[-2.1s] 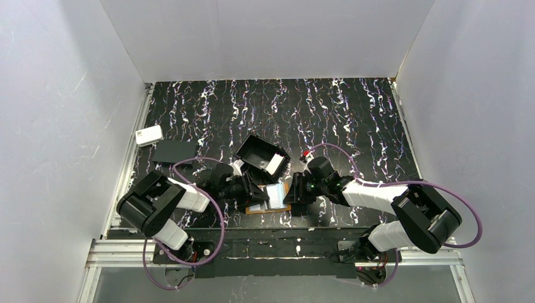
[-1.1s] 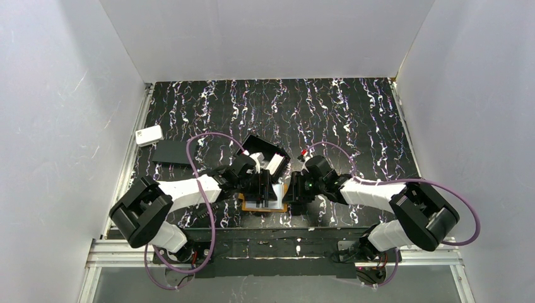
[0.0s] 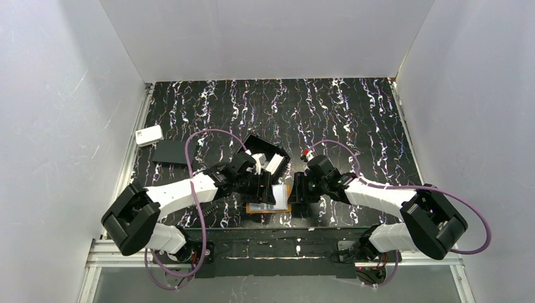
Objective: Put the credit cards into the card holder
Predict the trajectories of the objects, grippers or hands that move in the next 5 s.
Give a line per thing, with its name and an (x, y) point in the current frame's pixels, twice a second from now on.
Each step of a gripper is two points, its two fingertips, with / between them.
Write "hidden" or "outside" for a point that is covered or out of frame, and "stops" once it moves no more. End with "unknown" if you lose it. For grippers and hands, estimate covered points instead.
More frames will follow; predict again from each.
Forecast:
robot's left gripper: (262, 202)/(275, 202) (270, 203)/(272, 204) (270, 202)/(271, 202) (270, 203)/(271, 203) (271, 203)/(272, 203) (267, 201)/(271, 201) (240, 194)/(251, 194) (240, 164)/(259, 162) (262, 151)/(279, 151) (271, 162)/(286, 163) (277, 162)/(285, 161)
robot's right gripper: (288, 201)/(296, 201) (285, 199)/(290, 199) (280, 197)/(285, 197) (278, 197)/(286, 198) (275, 195)/(282, 195) (271, 196)/(275, 196) (259, 199)/(265, 199) (276, 171)/(284, 171) (294, 168)/(302, 169) stops

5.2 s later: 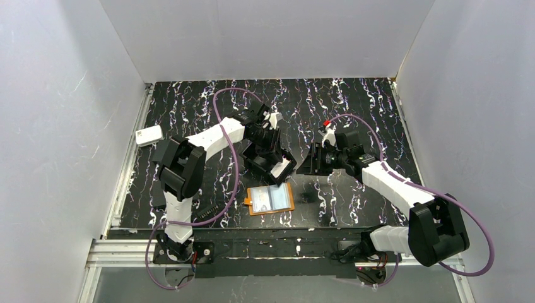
robot's right gripper: (297, 171)/(304, 172) (297, 171)/(304, 172) (297, 171)/(304, 172) (297, 171)/(304, 172) (296, 173)/(301, 175) (293, 173)/(295, 174) (291, 173)/(293, 174) (290, 172)/(293, 174) stops

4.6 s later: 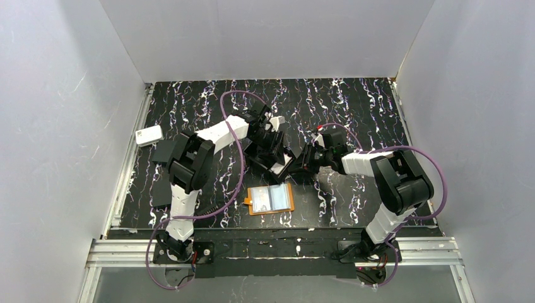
silver credit card: hidden hidden hidden hidden hidden hidden hidden hidden hidden (271, 156) (266, 138)
robot's left gripper: (278, 164)/(285, 164) (280, 162)/(285, 161) (281, 160)/(284, 160) (286, 165)/(287, 165) (271, 157)/(290, 159) (273, 163)/(291, 162) (277, 162)/(282, 162) (277, 161)/(280, 161) (274, 161)/(276, 161) (269, 150)/(270, 150) (260, 127)/(261, 127)
robot's right gripper: (288, 169)/(291, 170) (288, 169)/(291, 170) (288, 169)/(290, 171) (287, 167)/(289, 168) (287, 167)/(289, 168) (286, 166)/(289, 167) (287, 166)/(289, 167) (287, 166)/(289, 167) (286, 165)/(288, 166) (286, 162)/(288, 163) (287, 151)/(295, 152)

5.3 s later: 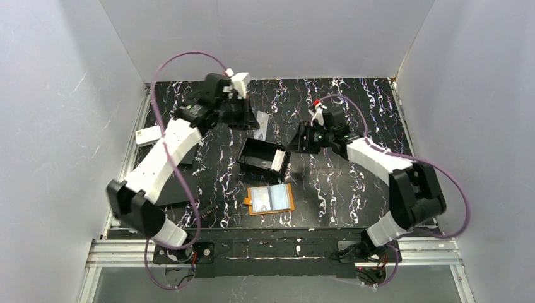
silver credit card: (262, 126) (266, 126) (265, 127) (266, 130) (278, 161) (287, 195) (279, 198) (278, 198) stops
robot's left gripper: (259, 126)/(260, 126) (261, 126)/(262, 126) (259, 126)/(260, 126) (260, 128)/(260, 128) (259, 131)/(260, 131) (247, 185)/(255, 182) (260, 198)/(262, 198) (258, 201)/(260, 200) stops
robot's right gripper: (286, 149)/(294, 151) (272, 125)/(272, 125) (271, 127)/(271, 129) (270, 128)/(271, 129) (270, 126)/(270, 126) (292, 174)/(292, 174) (282, 196)/(282, 196) (279, 194)/(279, 194) (280, 196)/(280, 196) (276, 194)/(276, 194) (276, 191)/(276, 191)

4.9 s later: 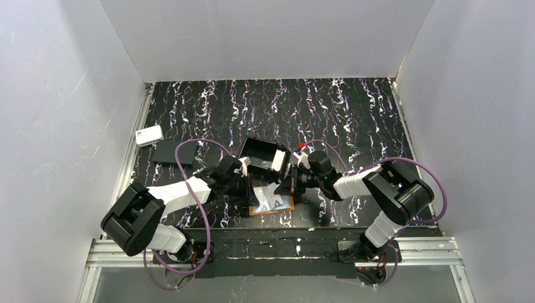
silver credit card: (275, 198) (275, 198) (274, 198) (272, 198) (269, 199) (266, 199) (263, 200) (262, 200) hidden hidden hidden
robot's left gripper: (258, 203)/(259, 203) (258, 204)/(259, 203) (254, 203)/(258, 202) (249, 205)/(251, 204) (250, 206)/(251, 206) (251, 207)/(252, 207) (253, 207)/(253, 207) (248, 207)/(251, 207) (234, 192)/(245, 191) (209, 185)/(224, 185) (204, 190)/(220, 190)
robot's right gripper: (275, 191)/(275, 191) (275, 193)/(275, 193) (273, 193)/(273, 193) (272, 191)/(277, 192) (274, 194)/(275, 194) (270, 195)/(270, 195) (266, 196)/(266, 196) (271, 196)/(274, 196) (260, 198)/(270, 194) (243, 210)/(248, 192) (246, 211)/(246, 195)

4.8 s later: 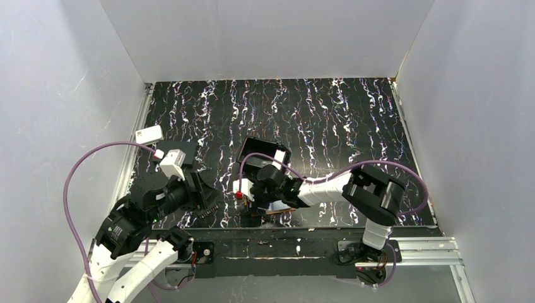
orange card holder: (272, 200) (264, 201) (256, 201) (252, 202) (255, 203) (258, 203) (261, 202) stops
robot's left gripper: (204, 189)/(220, 190) (204, 189)/(220, 190) (207, 189)/(223, 188) (223, 188)/(238, 186) (250, 196)/(256, 193) (256, 205)/(259, 204) (259, 204)/(261, 203) stops
robot's right gripper: (247, 211)/(247, 195) (244, 206)/(244, 201) (233, 195)/(234, 191) (250, 194)/(251, 192) (267, 198)/(267, 198) (271, 198)/(271, 198) (271, 201)/(275, 193) (286, 188)/(291, 184) (270, 197)/(285, 189) (268, 204)/(281, 205) (262, 207)/(271, 210)

